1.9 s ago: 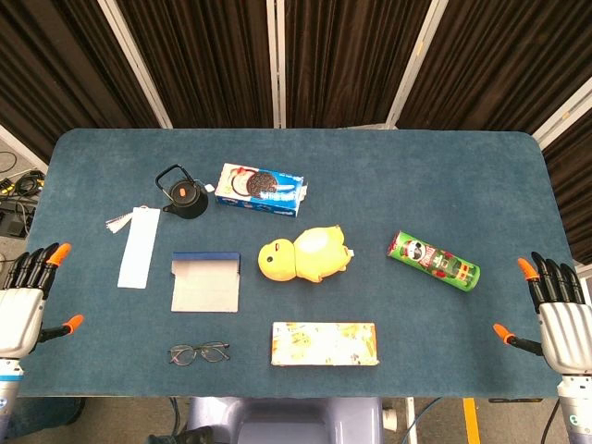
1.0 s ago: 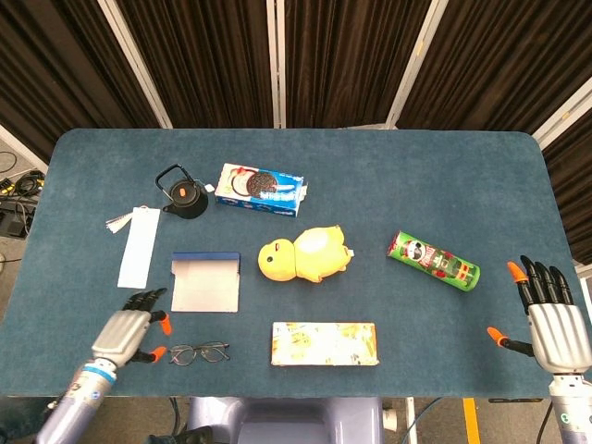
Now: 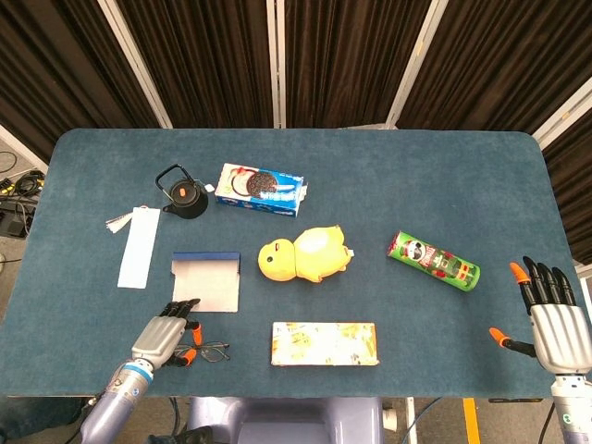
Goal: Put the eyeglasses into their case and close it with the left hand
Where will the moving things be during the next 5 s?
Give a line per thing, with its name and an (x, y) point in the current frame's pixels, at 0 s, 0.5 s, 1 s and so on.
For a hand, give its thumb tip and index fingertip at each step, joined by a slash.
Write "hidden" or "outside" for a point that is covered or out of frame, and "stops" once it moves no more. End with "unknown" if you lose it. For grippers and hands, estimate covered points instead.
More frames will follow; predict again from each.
thin-framed eyeglasses: (199, 353) (198, 354) (196, 349) (195, 316) (197, 288) (203, 276) (208, 272) (208, 271) (211, 268) (212, 265) (214, 261)
left robot hand: (194, 352)/(199, 344) (196, 352)/(200, 348) (196, 347)/(197, 344) (194, 318)/(195, 315) (196, 292)/(196, 290) (202, 276)/(202, 274) (203, 275)/(205, 234) (203, 282)/(207, 223) (209, 278)/(215, 219) (212, 267)/(215, 209) (215, 259)/(217, 202)

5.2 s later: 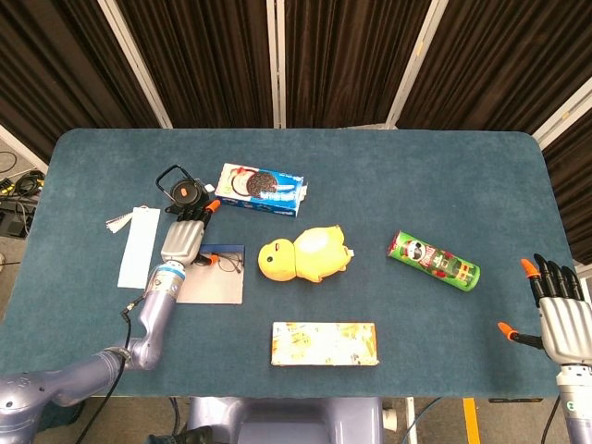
left robot hand: (217, 256)/(219, 201) (218, 265)/(223, 208) (219, 272)/(226, 216) (216, 259)/(221, 203) (211, 257)/(218, 199) (201, 286)/(209, 246) (203, 303)/(213, 275) (207, 305)/(218, 276) (209, 304)/(218, 276) (209, 303)/(218, 278) (206, 293)/(215, 276)

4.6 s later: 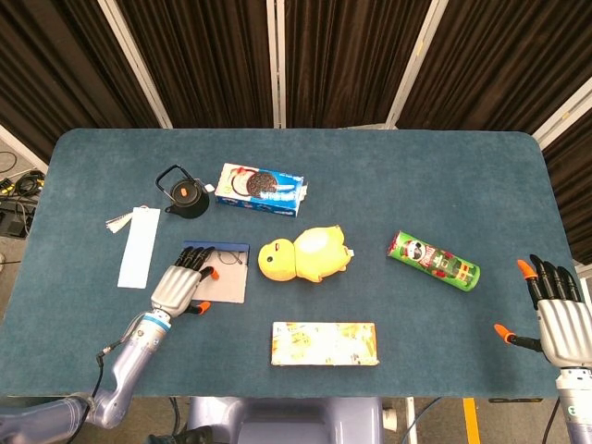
thin-framed eyeglasses: (216, 256) (218, 251) (219, 247) (218, 255) (210, 286) (201, 296) hidden hidden hidden hidden hidden
blue glasses case with pale lining: (214, 272) (214, 264) (215, 258) (213, 263) (207, 282) (201, 291) stops
left robot hand: (209, 302)/(217, 278) (205, 291)/(215, 275) (204, 282)/(214, 272) (206, 284)/(214, 275) (195, 289)/(200, 286) (191, 293)/(195, 289) (201, 293)/(212, 255) (199, 301)/(219, 250) (197, 303)/(216, 266) (197, 300)/(213, 268) (191, 294)/(212, 235)
right robot hand: (495, 325)/(519, 260) (495, 325)/(518, 260) (495, 326)/(518, 260) (494, 326)/(517, 261) (490, 327)/(512, 262) (487, 327)/(507, 263) (489, 327)/(509, 263) (490, 327)/(511, 262) stops

